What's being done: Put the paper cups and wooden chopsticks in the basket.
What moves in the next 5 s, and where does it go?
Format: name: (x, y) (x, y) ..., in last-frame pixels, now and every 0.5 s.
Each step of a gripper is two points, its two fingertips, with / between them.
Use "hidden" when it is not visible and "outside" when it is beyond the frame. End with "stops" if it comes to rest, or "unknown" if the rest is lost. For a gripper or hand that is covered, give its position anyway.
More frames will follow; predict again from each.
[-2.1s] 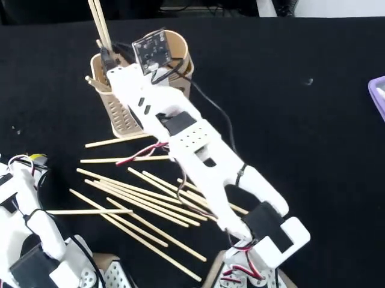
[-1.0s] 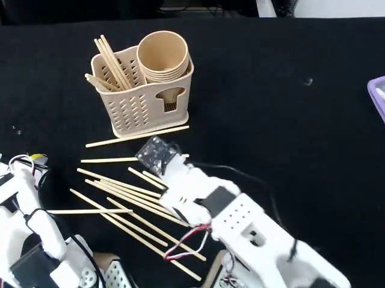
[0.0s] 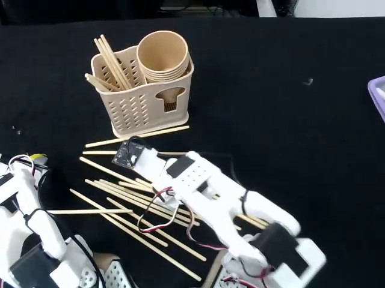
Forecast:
wooden chopstick: (129, 181) (113, 131) (97, 82) (92, 44) (99, 36) (102, 50) (106, 61) (111, 73) (113, 78) stops
wooden chopstick: (185, 203) (160, 161) (134, 118) (115, 76) (111, 55) (112, 64) (112, 71) (112, 77) stops
wooden chopstick: (220, 202) (220, 202) (220, 202) (224, 203) (228, 204) (227, 204) (227, 204) (227, 204) (225, 198) (220, 188) (215, 178)
wooden chopstick: (229, 211) hidden hidden hidden (233, 212) (234, 212) (235, 212) (235, 212) (235, 215) (233, 218) (232, 222)
right gripper: (165, 199)/(170, 193) (141, 156)/(149, 149) (118, 112)/(128, 105) (99, 63)/(110, 56) (96, 40)/(106, 33) (117, 79)/(127, 71) (155, 133)/(166, 121) (193, 186)/(206, 172) (209, 202)/(221, 188) (211, 192)/(220, 182) (213, 182)/(218, 176)

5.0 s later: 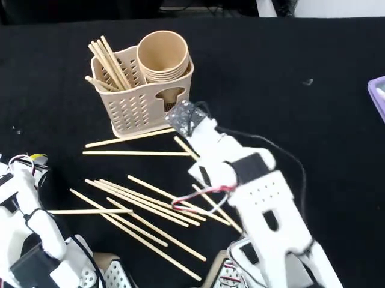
wooden chopstick: (215, 178) hidden hidden hidden hidden (253, 153) (256, 159) (256, 160) (253, 158) (244, 172) (239, 185)
wooden chopstick: (232, 222) hidden hidden hidden hidden (257, 170) (256, 167) (256, 165) (253, 162) (242, 181) (235, 196)
right gripper: (213, 182)/(218, 176) (211, 190)/(219, 182) (209, 198)/(219, 187) (217, 192)/(226, 181) (230, 175)/(239, 167) (244, 159)/(251, 152) (244, 161)/(255, 151) (244, 159)/(251, 152) (241, 156)/(246, 150) (231, 168)/(236, 162) (224, 184)/(230, 175)

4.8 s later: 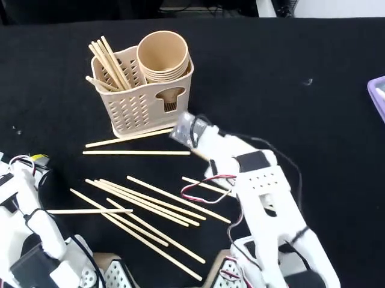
wooden chopstick: (237, 182) (241, 191) (242, 194) hidden (242, 194) hidden (241, 197) (242, 196) (241, 204) (224, 185) (182, 126)
wooden chopstick: (235, 196) (235, 196) (235, 197) (236, 197) (236, 197) (236, 197) (236, 197) (236, 197) (237, 205) (220, 186) (178, 126)
right gripper: (224, 178)/(230, 172) (224, 192)/(230, 181) (222, 198)/(228, 184) (218, 197)/(225, 183) (216, 195)/(222, 183) (219, 198)/(225, 185) (220, 197)/(224, 188) (220, 196)/(223, 188) (220, 204)/(223, 197) (209, 185)/(213, 178) (172, 127)/(179, 120)

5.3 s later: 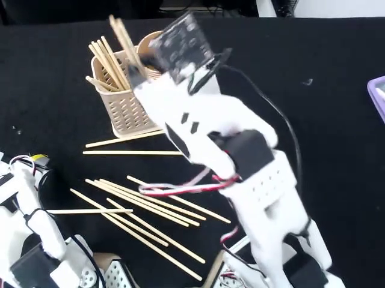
wooden chopstick: (179, 200) (179, 200) (179, 200) (179, 200) hidden hidden hidden (165, 188) (165, 188) hidden (161, 191)
wooden chopstick: (140, 63) (111, 28) (112, 52) (115, 75) stops
wooden chopstick: (135, 62) (109, 28) (110, 53) (114, 77) stops
wooden chopstick: (153, 200) (153, 200) (153, 200) (153, 200) (153, 200) (154, 197) hidden hidden (155, 197) (160, 194) hidden
wooden chopstick: (147, 203) (147, 203) (147, 203) (147, 203) (147, 203) (148, 200) (150, 194) (152, 191) (150, 196) (150, 196) (152, 192)
wooden chopstick: (137, 203) (137, 203) (137, 203) (137, 203) (137, 203) (138, 200) (140, 197) (142, 196) (143, 197) (143, 197) (144, 191)
right gripper: (131, 66)/(143, 59) (97, 5)/(111, 2) (119, 62)/(135, 54) (157, 160)/(174, 145) (163, 221)/(175, 201) (162, 214)/(174, 196) (162, 208)/(172, 193) (161, 207)/(171, 193) (161, 208)/(168, 197) (161, 208)/(169, 197) (162, 204)/(168, 195)

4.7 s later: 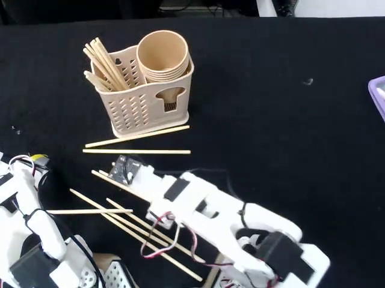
wooden chopstick: hidden (161, 191) (165, 196) (170, 198) (176, 197) (179, 196) (176, 196) (185, 191) hidden hidden (217, 170)
wooden chopstick: (161, 191) hidden hidden hidden hidden hidden hidden hidden hidden (182, 193) (182, 193)
wooden chopstick: (150, 196) (153, 188) (157, 194) (160, 198) (161, 199) hidden (156, 209) (158, 194) (128, 121) (105, 58) (109, 47)
wooden chopstick: (143, 197) (144, 187) (148, 193) (151, 198) (152, 201) (152, 202) (148, 209) (153, 193) (122, 119) (99, 55) (105, 46)
right gripper: (158, 206)/(165, 196) (164, 202)/(170, 195) (168, 207)/(174, 200) (170, 210)/(176, 201) (161, 211)/(170, 198) (152, 216)/(161, 200) (147, 212)/(151, 205) (158, 200)/(162, 193) (122, 126)/(130, 119) (94, 60)/(104, 52) (97, 34)/(109, 28)

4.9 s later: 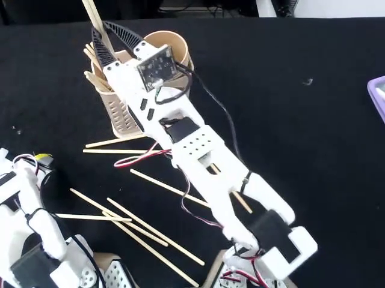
wooden chopstick: (107, 40) (115, 76) stops
wooden chopstick: (103, 37) (112, 83) stops
wooden chopstick: (119, 217) (119, 217) (119, 217) (119, 217) (119, 216) (121, 211) (122, 210) hidden hidden hidden (143, 197)
wooden chopstick: (156, 232) (156, 232) (156, 232) hidden hidden (156, 203) hidden hidden hidden hidden (146, 199)
wooden chopstick: (150, 248) (150, 248) (150, 248) (150, 248) (150, 248) (150, 248) (150, 248) (150, 248) (148, 246) (156, 241) (167, 236)
wooden chopstick: (79, 217) (79, 217) (79, 217) (79, 217) (79, 217) (79, 217) (79, 217) (78, 216) (76, 216) (77, 208) (79, 197)
left gripper: (46, 194)/(40, 191) (46, 194)/(40, 191) (46, 194)/(40, 191) (46, 194)/(40, 191) (43, 195)/(37, 192) (43, 195)/(37, 192) (43, 195)/(37, 192) (40, 197)/(34, 194) (34, 201)/(28, 198) stops
right gripper: (93, 28)/(103, 23) (111, 56)/(134, 48) (148, 208)/(159, 192) (151, 244)/(158, 226) (149, 237)/(154, 224) (150, 215)/(154, 209) (150, 220)/(156, 210) (139, 232)/(145, 219) (125, 235)/(130, 223) (132, 221)/(137, 211) (145, 202)/(149, 196)

